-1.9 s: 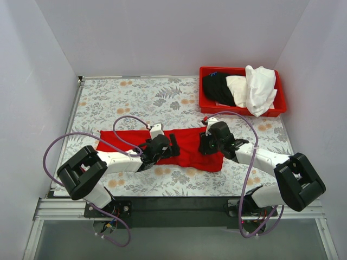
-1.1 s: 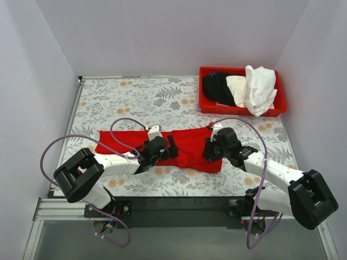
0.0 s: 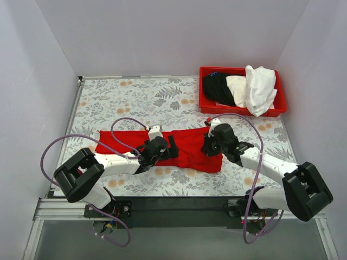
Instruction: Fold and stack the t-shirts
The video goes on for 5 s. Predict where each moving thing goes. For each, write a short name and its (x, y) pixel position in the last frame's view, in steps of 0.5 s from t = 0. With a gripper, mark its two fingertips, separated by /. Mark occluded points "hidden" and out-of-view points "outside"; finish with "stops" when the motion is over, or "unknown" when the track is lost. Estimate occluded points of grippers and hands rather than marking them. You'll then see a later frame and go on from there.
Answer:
red t-shirt: (164, 147) (164, 147) (164, 148) (164, 148) (161, 150) (158, 149) (153, 144) (149, 136) (149, 133) stops
robot's left gripper: (162, 153)/(177, 150) (162, 153)/(177, 150) (162, 153)/(177, 150) (162, 153)/(177, 150) (158, 155)/(174, 153) (148, 152)/(166, 150) (144, 151)/(162, 148) (145, 153)/(162, 147) (150, 140)/(169, 135) (135, 148)/(153, 141) (133, 153)/(151, 145)
robot's right gripper: (201, 149)/(202, 149) (201, 157)/(203, 157) (204, 166)/(205, 166) (206, 176)/(210, 174) (202, 155)/(211, 153) (198, 158)/(206, 156) (181, 143)/(189, 141) (171, 122)/(178, 119) (171, 110)/(177, 108) (173, 119)/(180, 116) (171, 134)/(178, 131)

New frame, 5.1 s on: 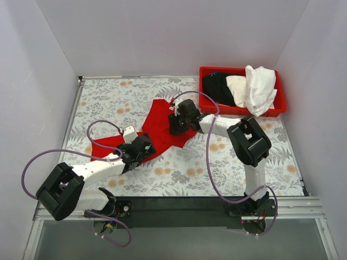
red t-shirt: (147, 134) (143, 137) (144, 137) (146, 136) (148, 135) (148, 136) (152, 136) (161, 132) stops
robot's left gripper: (133, 155)/(151, 147) (138, 157)/(154, 147) (158, 152)/(174, 145) (159, 139)/(177, 134) (133, 155)/(150, 146) (134, 160)/(151, 150) (147, 163)/(163, 154) (165, 160)/(181, 153) (165, 155)/(181, 149) (143, 165)/(160, 157) (142, 170)/(158, 163)
robot's right gripper: (170, 132)/(176, 129) (161, 120)/(168, 117) (162, 107)/(169, 105) (164, 108)/(170, 104) (163, 119)/(170, 115) (159, 124)/(165, 120) (160, 118)/(167, 115) (164, 110)/(171, 107) (166, 110)/(174, 107) (177, 118)/(186, 113) (184, 155)/(194, 150)

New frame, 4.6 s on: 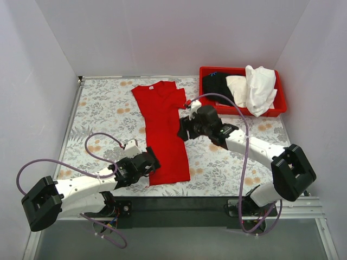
robot's left gripper: (140, 168)/(158, 160) (144, 172)/(159, 165) (148, 178)/(162, 171) (150, 183)/(166, 179) (150, 184)/(165, 182) (138, 186)/(153, 185) (138, 185)/(152, 184) (144, 180)/(157, 178) (150, 181)/(154, 180) (155, 183)/(157, 182) (162, 195)/(164, 195)
robot's right gripper: (178, 133)/(187, 128) (184, 160)/(193, 155) (185, 172)/(194, 167) (183, 176)/(193, 171) (183, 175)/(192, 170) (189, 172)/(198, 167) (186, 174)/(194, 170) (185, 177)/(192, 173) (184, 178)/(190, 174) (187, 179)/(188, 178) (196, 191)/(197, 190)

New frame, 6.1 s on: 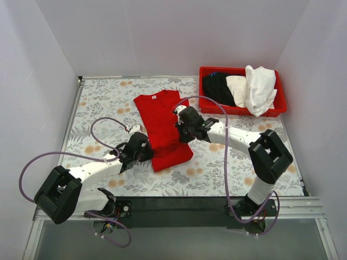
red t-shirt: (164, 129) (164, 125) (164, 123) (164, 122) (164, 122) (164, 122) (164, 122) (164, 122) (165, 122) (173, 130) (179, 138)
robot's left gripper: (152, 153)/(154, 153) (150, 134)/(152, 133) (138, 125)/(155, 119) (141, 149)/(157, 143) (146, 149)/(162, 144) (155, 148)/(165, 145) (158, 147)/(160, 147) (158, 147)/(160, 147) (158, 147)/(160, 147) (166, 154)/(168, 154) (157, 166)/(172, 164)
robot's right gripper: (180, 139)/(181, 139) (178, 124)/(179, 123) (175, 119)/(184, 115) (187, 141)/(197, 137) (181, 143)/(191, 140) (181, 146)/(190, 143) (182, 148)/(191, 145) (184, 148)/(191, 145) (188, 148)/(189, 147) (196, 156)/(198, 155) (198, 170)/(200, 169)

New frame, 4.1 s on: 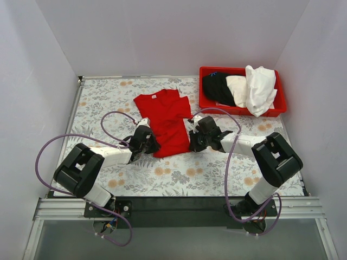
red t-shirt: (165, 122) (175, 132) (179, 138) (179, 138) (179, 139) (180, 144) (180, 150) (179, 147) (179, 144) (181, 141) (182, 139)
robot's left gripper: (159, 147)/(160, 147) (167, 157)/(169, 157) (154, 170)/(170, 167) (155, 178)/(170, 175) (163, 177)/(167, 176) (164, 181)/(165, 181) (162, 195)/(164, 195) (162, 177)/(164, 177) (163, 153)/(164, 152) (162, 139)/(163, 138) (162, 129)/(163, 129)
robot's right gripper: (189, 148)/(191, 148) (197, 161)/(199, 160) (198, 170)/(199, 170) (197, 172)/(199, 171) (196, 172)/(198, 171) (197, 175)/(199, 174) (197, 188)/(198, 187) (191, 172)/(192, 171) (185, 154)/(186, 153) (187, 138)/(189, 137) (188, 126)/(190, 125)

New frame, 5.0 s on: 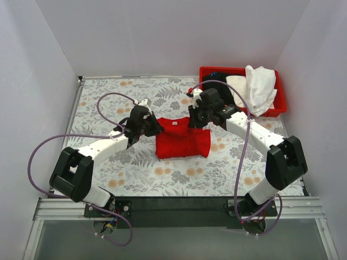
red t-shirt: (182, 139) (182, 135) (182, 134) (182, 134) (182, 134) (182, 134) (180, 132) (166, 124) (146, 115) (119, 110) (108, 110)
robot's left gripper: (162, 129)/(163, 129) (159, 124)/(164, 123) (147, 113)/(163, 107) (149, 136)/(165, 131) (153, 141)/(167, 135) (162, 139)/(175, 133) (167, 137)/(173, 135) (161, 131)/(163, 131) (128, 117)/(130, 117) (107, 112)/(109, 112) (92, 108)/(94, 108)
robot's right gripper: (188, 125)/(190, 125) (190, 119)/(191, 119) (194, 106)/(206, 102) (189, 133)/(200, 129) (192, 139)/(202, 136) (190, 138)/(200, 135) (188, 139)/(198, 136) (190, 140)/(202, 136) (193, 106)/(206, 101) (194, 97)/(207, 91) (194, 94)/(207, 88)

